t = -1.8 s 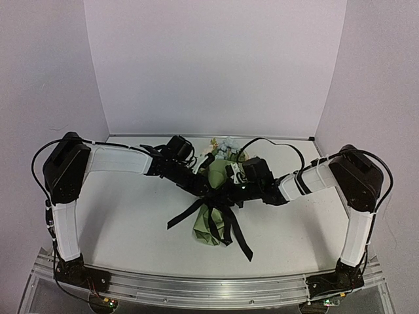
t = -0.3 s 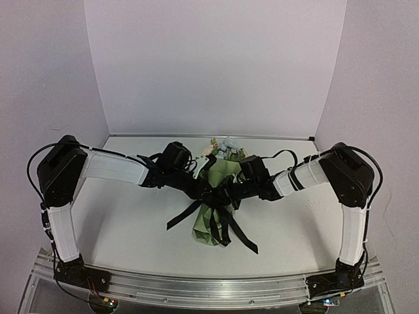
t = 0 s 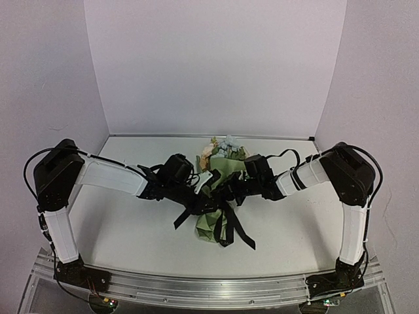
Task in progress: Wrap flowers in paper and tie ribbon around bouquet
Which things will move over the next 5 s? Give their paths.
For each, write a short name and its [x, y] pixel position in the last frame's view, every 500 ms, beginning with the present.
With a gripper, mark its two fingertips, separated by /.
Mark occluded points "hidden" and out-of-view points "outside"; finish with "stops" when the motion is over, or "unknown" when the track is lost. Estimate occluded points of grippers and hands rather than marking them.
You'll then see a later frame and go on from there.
robot's left gripper: [212, 206]/[216, 209] [208, 195]/[213, 199] [199, 185]/[205, 188] [202, 189]/[208, 192] [205, 189]/[211, 191] [209, 188]/[211, 189] [209, 189]/[209, 189] [207, 190]/[207, 190] stops
robot's right gripper: [214, 192]/[214, 192] [214, 190]/[214, 190] [211, 187]/[211, 187] [210, 186]/[210, 186] [210, 186]/[210, 186] [211, 186]/[211, 186] [212, 187]/[212, 189] [216, 189]/[221, 197] [230, 200]/[239, 208] [235, 228]/[245, 228] [228, 232]/[237, 230]

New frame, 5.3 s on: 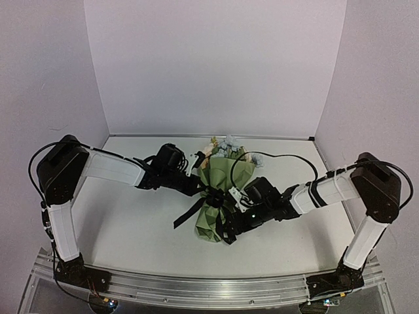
robot's left gripper: [205, 188]/[205, 188] [203, 187]/[203, 187] [203, 188]/[203, 188] [203, 188]/[203, 188] [198, 192]/[198, 192] [195, 193]/[195, 193] [187, 195]/[187, 195] [177, 193]/[177, 193] [173, 195]/[173, 195] [173, 195]/[173, 195] [178, 191]/[178, 191]
robot's right gripper: [223, 229]/[232, 226] [232, 233]/[242, 230] [224, 228]/[234, 224] [217, 233]/[224, 231] [228, 235]/[228, 235] [245, 219]/[245, 219] [253, 220]/[253, 220] [259, 226]/[259, 226] [266, 226]/[266, 226] [260, 212]/[260, 212] [248, 225]/[261, 217]

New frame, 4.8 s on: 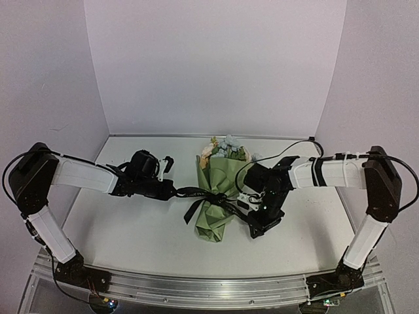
black ribbon: [218, 205] [219, 205] [219, 205] [221, 204] [223, 204] [223, 205] [223, 207] [223, 207] [223, 207] [224, 209] [226, 212]
robot's left gripper: [176, 193]/[176, 193] [181, 189]/[181, 189] [184, 188]/[184, 188] [188, 182]/[188, 182] [191, 177]/[199, 179] [184, 187]/[196, 186] [198, 194]/[208, 196] [200, 194]/[210, 197] [207, 193]/[210, 194] [203, 204]/[203, 204] [195, 201]/[195, 201]
robot's right gripper: [253, 235]/[261, 231] [235, 209]/[247, 203] [231, 205]/[237, 202] [238, 203]/[239, 203] [243, 203]/[243, 203] [244, 204]/[244, 204] [243, 204]/[243, 204] [243, 204]/[243, 204] [243, 205]/[243, 205] [240, 214]/[240, 214] [247, 215]/[247, 215]

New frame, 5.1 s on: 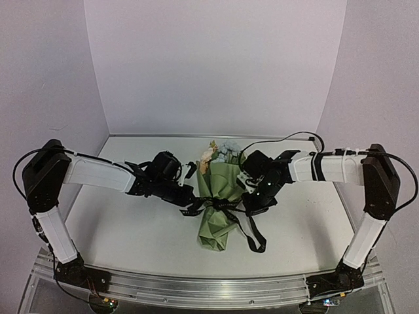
bouquet in green paper: [223, 190] [223, 190] [223, 194] [223, 198] [223, 202] stops
black ribbon: [226, 213] [225, 213] [223, 216] [221, 220] [219, 224] [220, 226] stops
robot's left gripper: [194, 200]/[194, 200] [186, 201]/[186, 201] [175, 202]/[175, 202] [163, 204]/[163, 204] [158, 205]/[158, 205] [164, 197]/[178, 200] [170, 200]/[184, 206] [180, 213]/[193, 220] [186, 219]/[198, 227] [191, 224]/[197, 228] [193, 224]/[193, 224]
robot's right gripper: [248, 214]/[248, 214] [250, 214]/[250, 214] [254, 219]/[254, 219] [261, 226]/[261, 226] [257, 234]/[257, 234] [249, 225]/[263, 224] [226, 212]/[241, 214] [224, 212]/[239, 216] [224, 210]/[233, 213] [225, 214]/[232, 216] [232, 218]/[232, 218]

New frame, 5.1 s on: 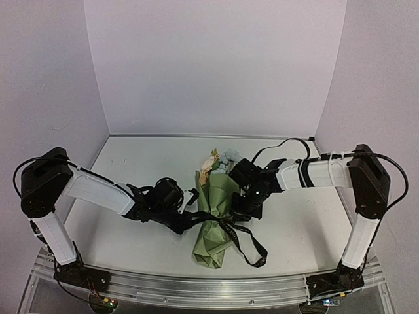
black ribbon: [221, 228] [219, 227] [212, 226] [210, 224] [206, 222] [203, 222] stops
robot's left gripper: [191, 225]/[191, 225] [176, 228]/[176, 228] [161, 231]/[161, 231] [151, 234]/[151, 234] [139, 233]/[139, 233] [135, 218]/[149, 219] [164, 209]/[176, 215] [162, 214]/[174, 220] [163, 216]/[174, 221] [170, 212]/[171, 213] [162, 214]/[162, 214]
robot's right gripper: [235, 219]/[235, 219] [248, 220]/[248, 220] [253, 217]/[253, 217] [258, 215]/[258, 215] [260, 214]/[260, 214] [253, 212]/[264, 215] [241, 223]/[255, 224] [238, 229]/[253, 229] [237, 232]/[249, 231] [243, 232]/[243, 232] [247, 228]/[247, 228]

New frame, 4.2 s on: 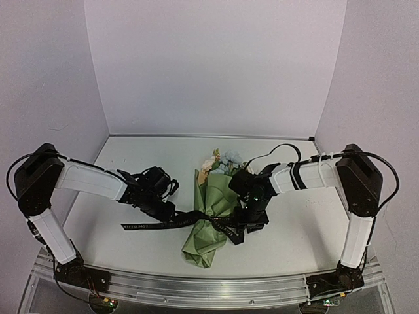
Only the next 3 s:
robot's left gripper: [165, 214]/[174, 217] [167, 214]/[167, 214] [162, 213]/[162, 213] [165, 213]/[165, 213] [162, 218]/[162, 218] [163, 217]/[163, 217] [168, 217]/[168, 217]
robot's right gripper: [238, 232]/[248, 231] [245, 231]/[245, 231] [248, 228]/[248, 228] [253, 231]/[253, 230] [255, 229]/[255, 229] [256, 229]/[256, 228] [260, 230]/[262, 229]

